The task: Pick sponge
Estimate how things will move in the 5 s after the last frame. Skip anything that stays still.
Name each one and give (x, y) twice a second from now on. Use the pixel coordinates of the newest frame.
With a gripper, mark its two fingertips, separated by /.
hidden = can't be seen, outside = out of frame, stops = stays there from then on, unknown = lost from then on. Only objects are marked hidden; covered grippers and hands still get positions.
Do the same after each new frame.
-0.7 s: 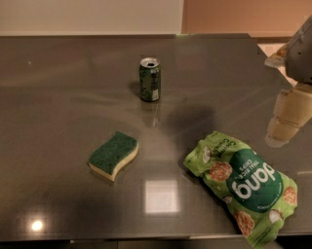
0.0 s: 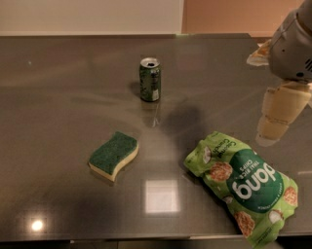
green and yellow sponge: (114, 156) (114, 156) (114, 156) (114, 156) (114, 156) (114, 156) (114, 156) (114, 155) (114, 154) (115, 151) (117, 140)
robot gripper: (250, 61)/(265, 143) (210, 65)/(233, 143) (170, 69)/(201, 144) (139, 85)/(177, 157) (119, 103)/(159, 170) (103, 117)/(146, 180) (94, 124)/(136, 182) (98, 131)/(132, 174) (102, 137)/(128, 165) (105, 138)/(126, 158) (107, 126)/(130, 147)

